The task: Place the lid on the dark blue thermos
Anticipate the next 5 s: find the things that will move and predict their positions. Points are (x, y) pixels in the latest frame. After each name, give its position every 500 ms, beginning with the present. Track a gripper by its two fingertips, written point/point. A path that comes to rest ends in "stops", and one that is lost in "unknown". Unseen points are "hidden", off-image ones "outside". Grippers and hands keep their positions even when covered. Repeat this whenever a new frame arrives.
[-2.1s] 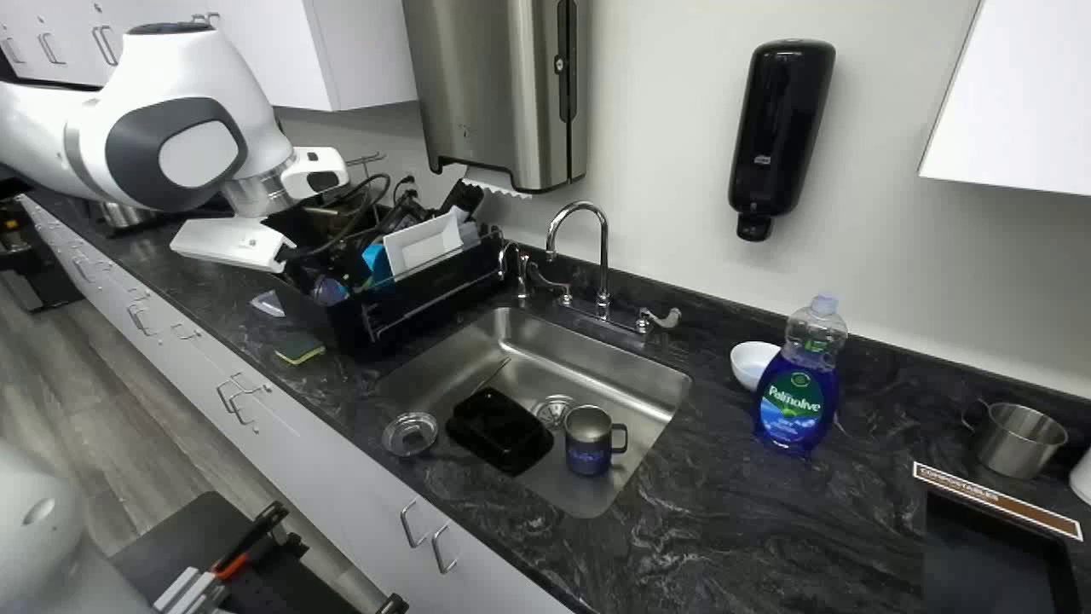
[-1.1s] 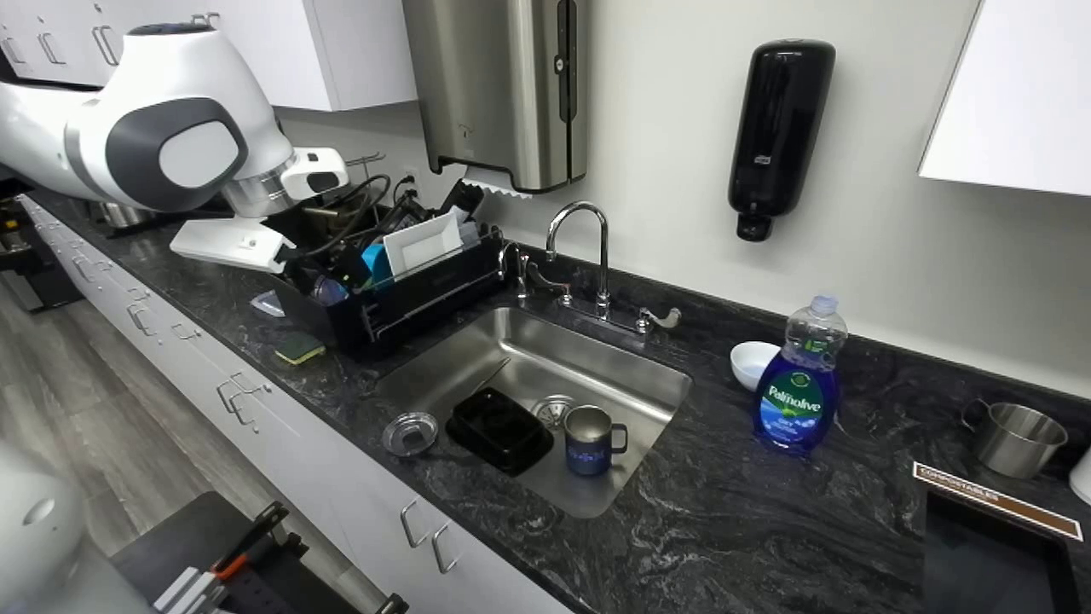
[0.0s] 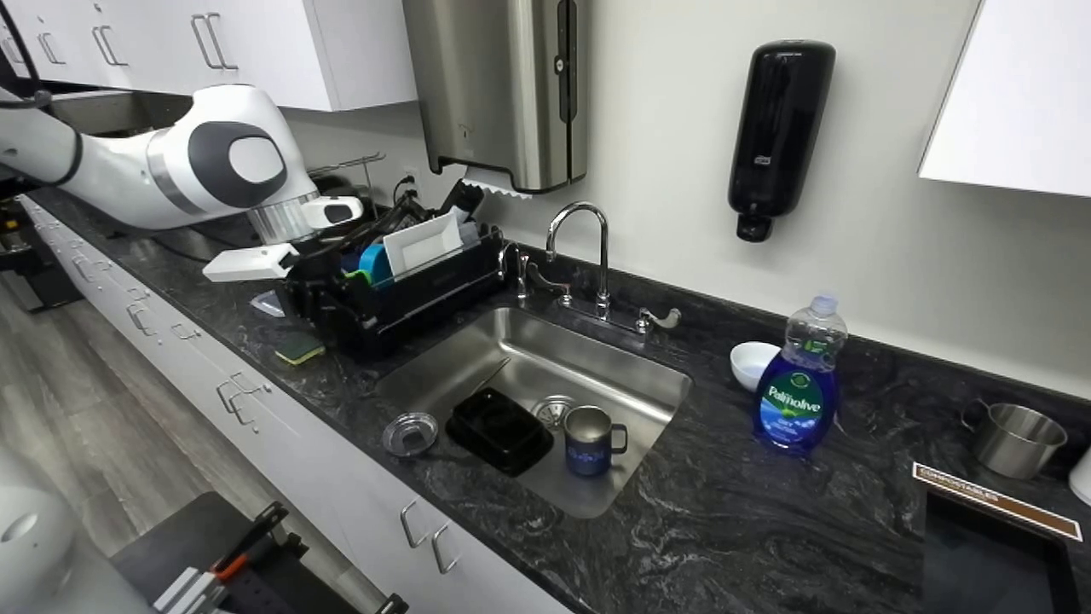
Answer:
gripper: (375, 337)/(334, 337) (404, 355)/(361, 361) (404, 378)/(355, 387) (398, 411)/(345, 428) (399, 410)/(346, 426) (405, 399)/(353, 418) (406, 404)/(355, 423) (408, 417)/(357, 438) (403, 418)/(353, 441) (398, 425)/(363, 443) (388, 434)/(381, 438)

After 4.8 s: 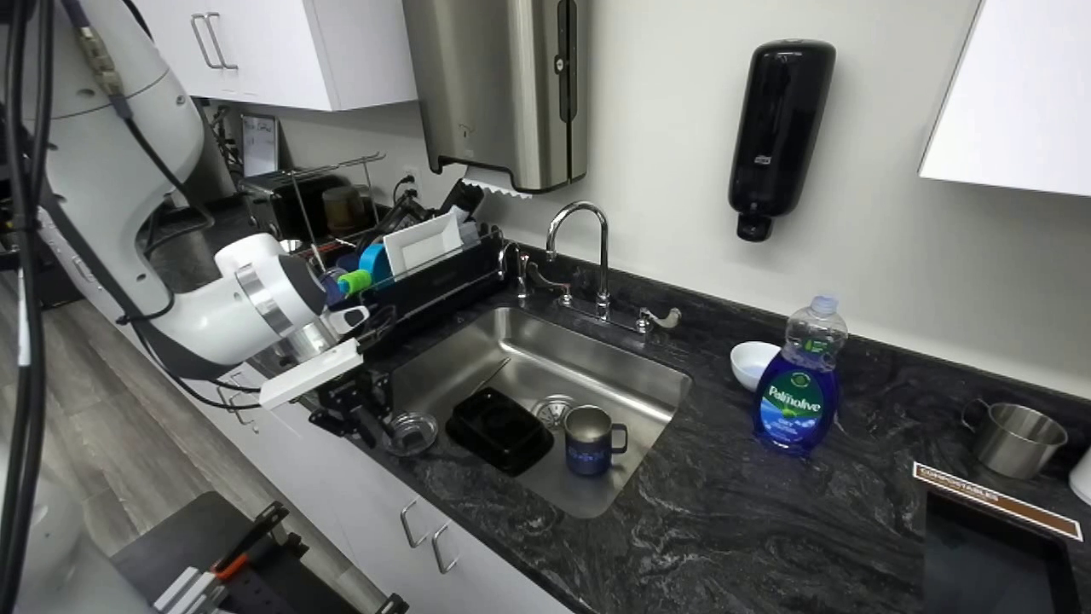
clear plastic lid: (411, 433) (411, 431) (413, 423) (427, 405) (456, 383) (489, 375) (514, 379) (528, 385) (543, 392) (559, 395) (576, 396)
gripper: (392, 432)/(374, 442) (388, 434)/(384, 437) (390, 427)/(385, 430) (400, 402)/(396, 404) (432, 379)/(427, 380) (474, 364)/(470, 364) (499, 376)/(495, 376) (514, 389)/(510, 389) (527, 387)/(523, 387) (542, 387)/(539, 387) (560, 388)/(556, 388)

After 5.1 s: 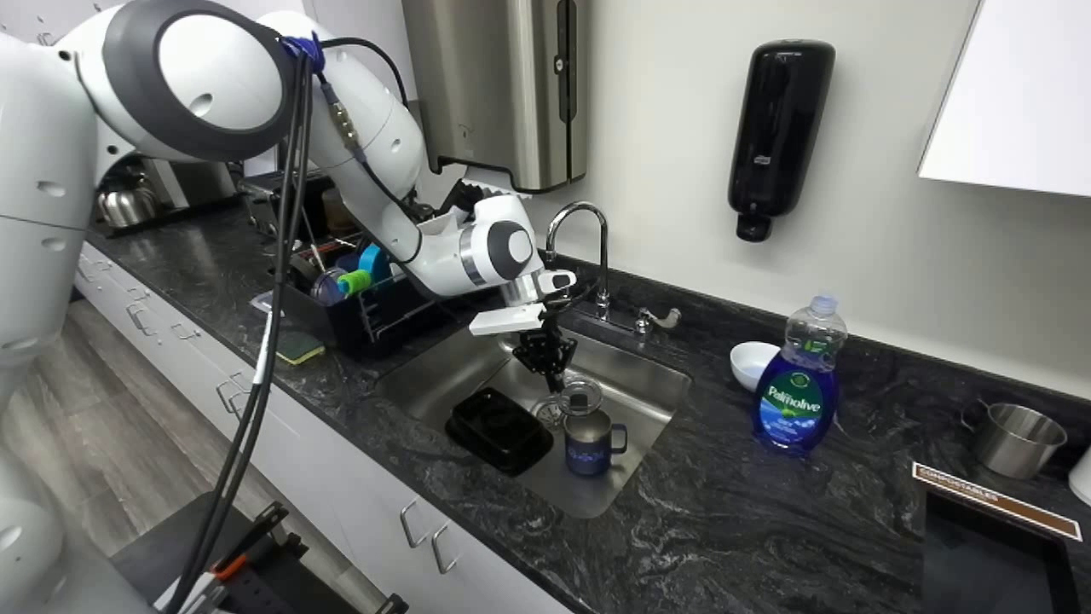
clear plastic lid: (578, 396) (576, 397) (580, 401) (585, 407) (588, 410) stops
gripper: (561, 389)/(557, 389) (558, 391)/(554, 391) (559, 393)/(555, 393) (569, 398)/(566, 398) (572, 405)/(568, 405) (574, 408)/(570, 408) (574, 409)/(570, 409) (571, 411)/(567, 411) (571, 411)/(567, 411) (580, 413)/(557, 414) (586, 398)/(547, 400)

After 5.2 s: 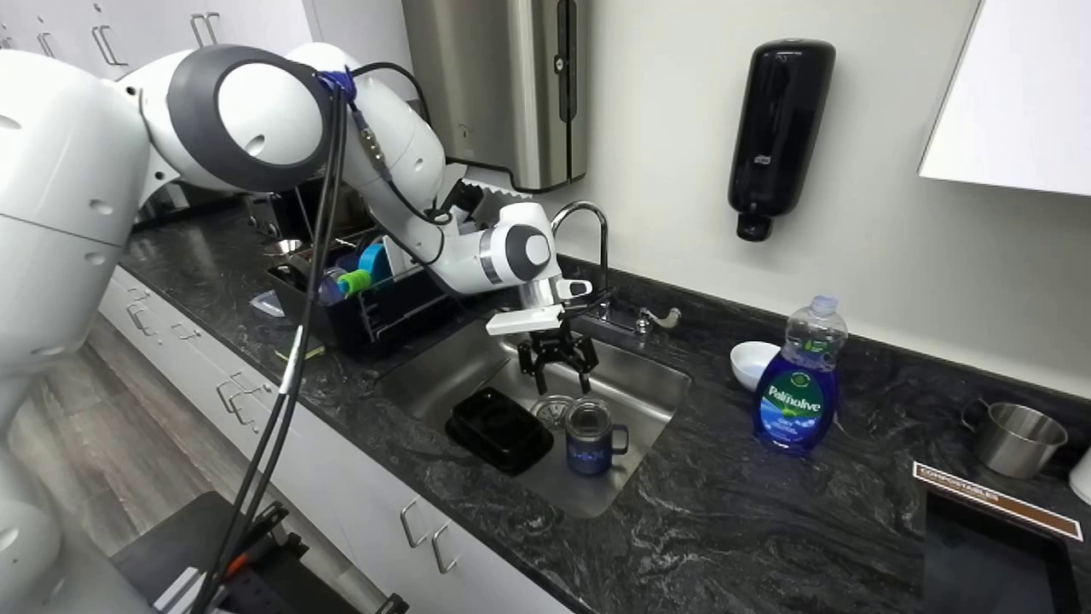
gripper: (587, 390)/(546, 393) (597, 385)/(551, 385) (583, 397)/(542, 381) (594, 386)/(558, 368) (604, 392)/(570, 372) (593, 395)/(577, 385) (584, 399)/(584, 399) (587, 401)/(587, 401) (590, 401)/(590, 401) (591, 410)/(590, 410) (592, 411)/(592, 411)

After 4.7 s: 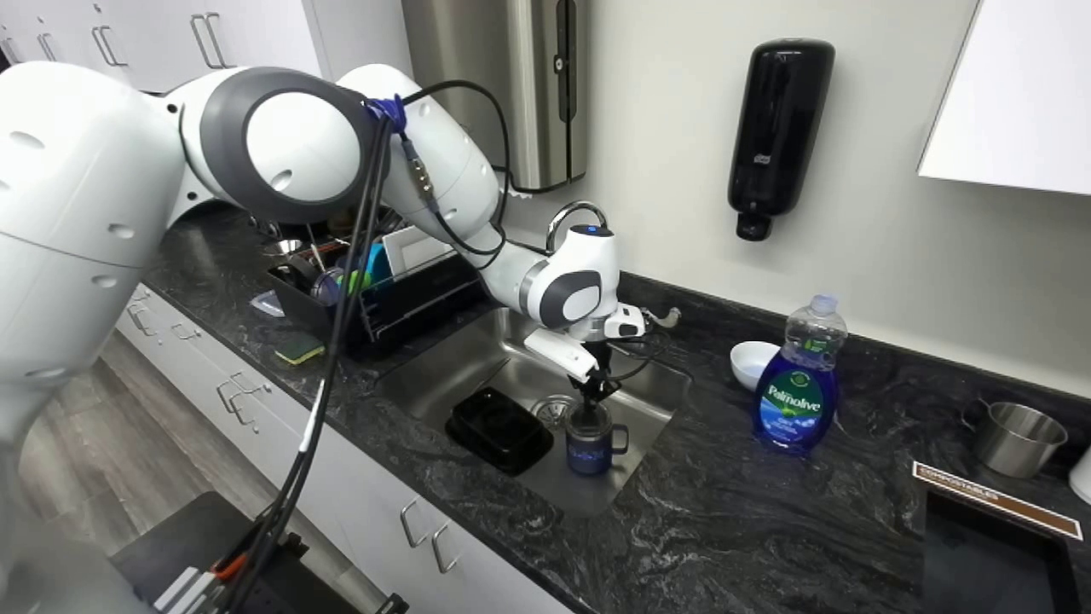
clear plastic lid: (588, 421) (588, 421) (588, 421) (589, 422) (589, 424) (590, 425) (589, 428) (588, 432) (586, 439) stops
dark blue thermos mug: (592, 440) (592, 440) (592, 440) (592, 441) (593, 441) (593, 442) (592, 446) (592, 451) (588, 458) stops
gripper: (592, 410)/(591, 410) (592, 412)/(592, 412) (592, 412)/(591, 412) (594, 410)/(593, 410) (595, 411)/(594, 411) (594, 414)/(594, 413) (593, 417)/(593, 417) (593, 420)/(592, 420) (580, 436)/(580, 436) (569, 433)/(569, 433) (580, 407)/(580, 407)

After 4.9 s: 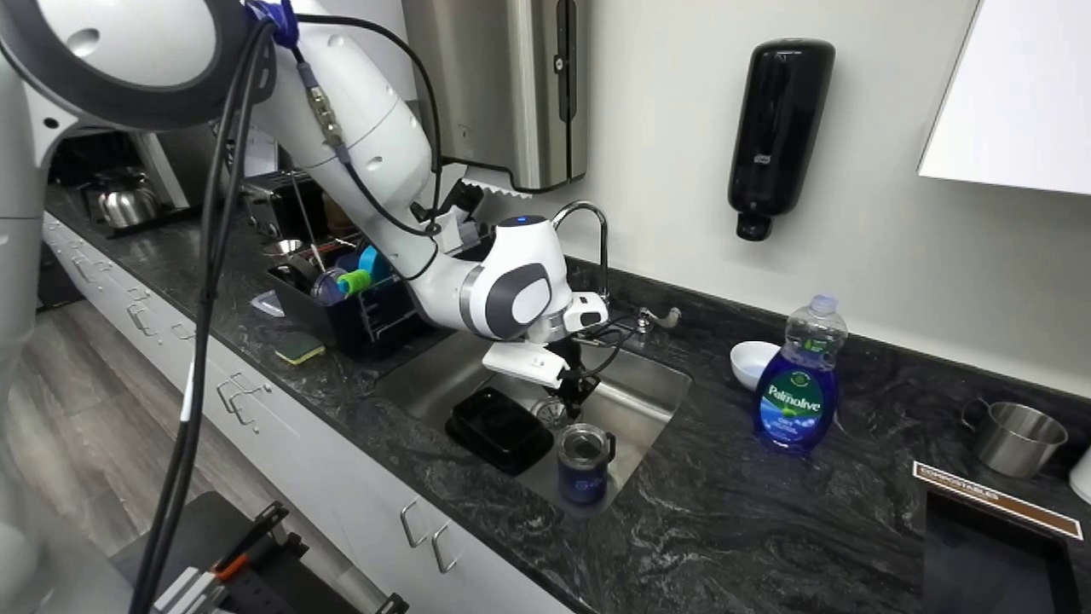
gripper: (576, 414)/(576, 414) (578, 406)/(578, 406) (564, 424)/(564, 424) (579, 431)/(578, 431) (581, 444)/(581, 444) (580, 442)/(580, 442) (580, 443)/(580, 442) (580, 443)/(580, 442) (566, 441)/(565, 441) (559, 422)/(558, 422) (558, 405)/(558, 405)

